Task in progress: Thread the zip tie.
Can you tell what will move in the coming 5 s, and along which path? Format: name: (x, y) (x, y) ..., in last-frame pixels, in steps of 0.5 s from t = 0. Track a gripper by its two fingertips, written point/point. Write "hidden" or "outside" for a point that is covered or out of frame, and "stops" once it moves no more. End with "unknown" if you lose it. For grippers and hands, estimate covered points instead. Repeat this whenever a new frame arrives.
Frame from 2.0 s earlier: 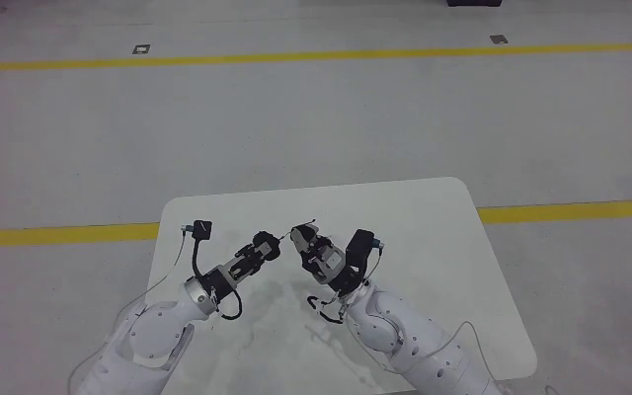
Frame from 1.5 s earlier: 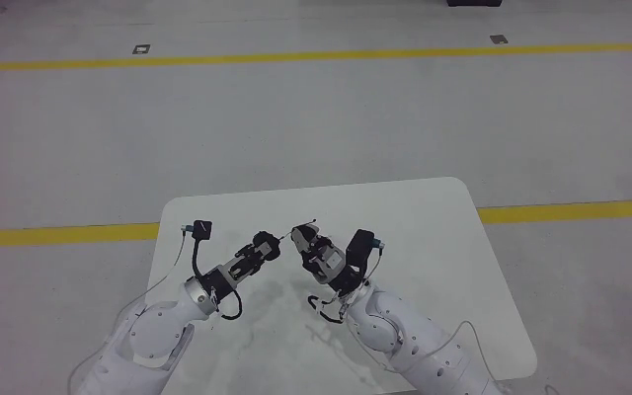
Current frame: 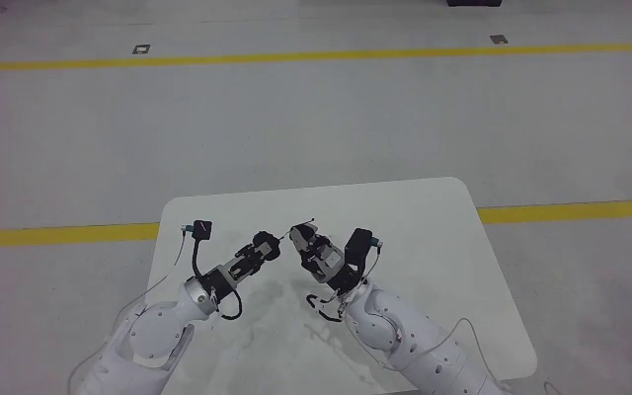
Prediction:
black zip tie: (297, 226) (298, 227) (298, 227) (298, 228) (300, 227) (301, 226) (302, 227) (302, 228) (307, 227) (311, 226) (317, 226)
robot's right gripper: (292, 226)/(292, 226) (292, 226)/(292, 226) (290, 227)/(290, 227) (292, 228)/(293, 227) (296, 226)/(297, 226) (295, 227)/(295, 227) (292, 230)/(292, 230) (295, 229)/(295, 229) (300, 227)/(300, 227) (306, 227)/(306, 226) (311, 227)/(312, 227)

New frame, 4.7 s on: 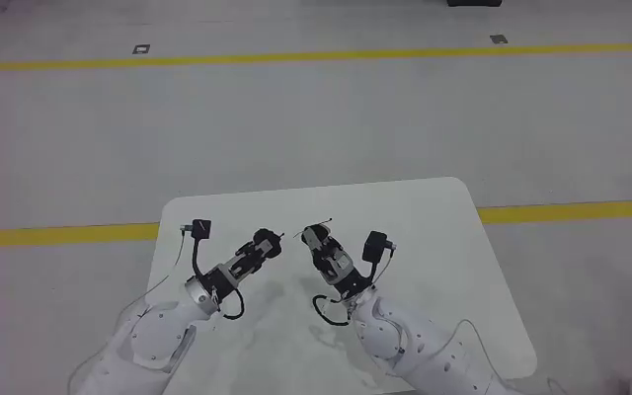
black zip tie: (312, 226) (320, 226) (328, 229) (327, 232) (326, 230) (320, 227) (321, 225) (319, 219) (313, 208) (313, 207) (317, 213)
robot's right gripper: (306, 226)/(307, 226) (319, 226)/(319, 226) (320, 228)/(320, 228) (321, 230)/(321, 230) (319, 228)/(320, 227) (309, 227)/(310, 227) (315, 223)/(315, 222) (313, 221)/(314, 220) (307, 205)/(307, 205) (305, 205)/(306, 205) (313, 215)/(313, 215)

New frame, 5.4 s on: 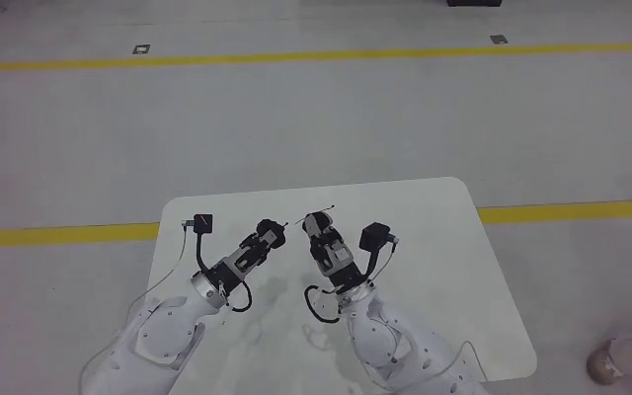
black zip tie: (314, 213) (312, 214) (310, 214) (308, 214) (306, 214) (304, 215) (303, 217) (302, 218) stops
robot's right gripper: (308, 214)/(309, 213) (307, 215)/(308, 214) (307, 215)/(307, 215) (301, 212)/(302, 212) (300, 212)/(300, 212) (300, 215)/(300, 215) (300, 217)/(301, 217) (295, 219)/(296, 219) stops

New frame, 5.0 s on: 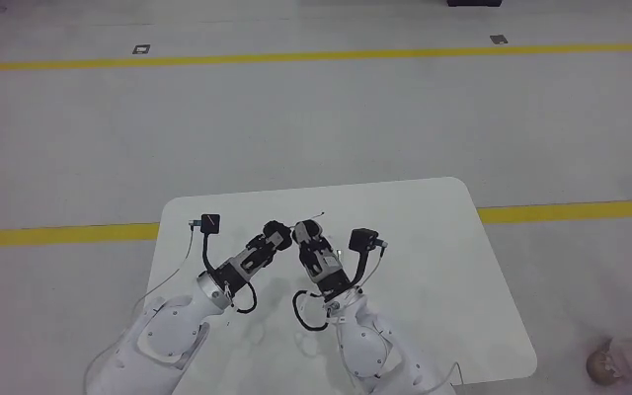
black zip tie: (304, 222) (304, 223) (302, 224) (299, 223) (303, 217) (303, 208) (301, 200) (298, 199) stops
black zip tie: (278, 235) (279, 236) (279, 236) (278, 235) (284, 230) (287, 226) stops
robot's left gripper: (287, 227)/(288, 227) (288, 228)/(289, 228) (289, 228)/(289, 228) (289, 227)/(289, 227) (292, 217)/(292, 217) (295, 218)/(295, 218) (298, 215)/(298, 214) (295, 212)/(295, 212) (292, 211)/(291, 211) (294, 214)/(294, 214) (295, 217)/(295, 216)
robot's right gripper: (298, 222)/(299, 222) (298, 224)/(298, 224) (297, 224)/(297, 224) (292, 226)/(309, 225) (318, 240)/(359, 229) (320, 236)/(376, 216) (316, 246)/(382, 214) (304, 235)/(370, 200) (300, 226)/(348, 199) (294, 222)/(327, 202) (300, 218)/(317, 207)

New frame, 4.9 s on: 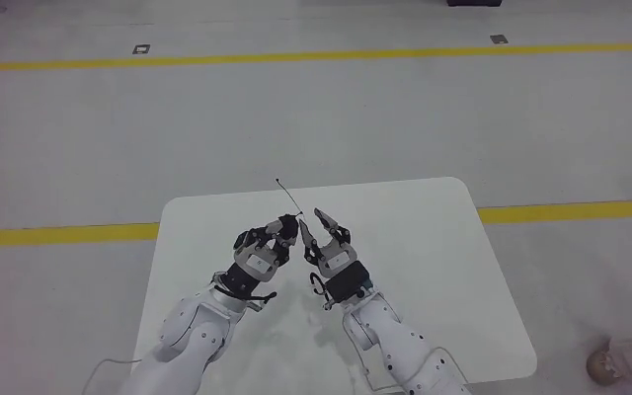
black zip tie: (293, 199) (293, 201) (292, 203) (298, 203) (303, 208) (303, 214) (304, 220) (305, 225) (304, 227) (298, 225) (287, 221)
black zip tie: (285, 221) (286, 223) (286, 222) (286, 221) (286, 218) (284, 215) (284, 215) (284, 214) (284, 215) (277, 217) (264, 219)
robot's left gripper: (295, 216)/(294, 216) (296, 218)/(295, 217) (296, 218)/(296, 217) (296, 215)/(296, 215) (296, 212)/(296, 211) (294, 209)/(294, 208) (295, 207)/(295, 207) (295, 207)/(294, 207) (296, 207)/(295, 207) (293, 207)/(292, 207) (275, 213)/(275, 212)
robot's right gripper: (299, 219)/(319, 206) (301, 216)/(313, 209) (306, 213)/(306, 212) (308, 215)/(309, 214) (309, 220)/(310, 219) (309, 223)/(309, 222) (307, 226)/(308, 225) (307, 228)/(307, 227) (306, 230)/(307, 229) (308, 232)/(320, 224) (323, 248)/(383, 218)

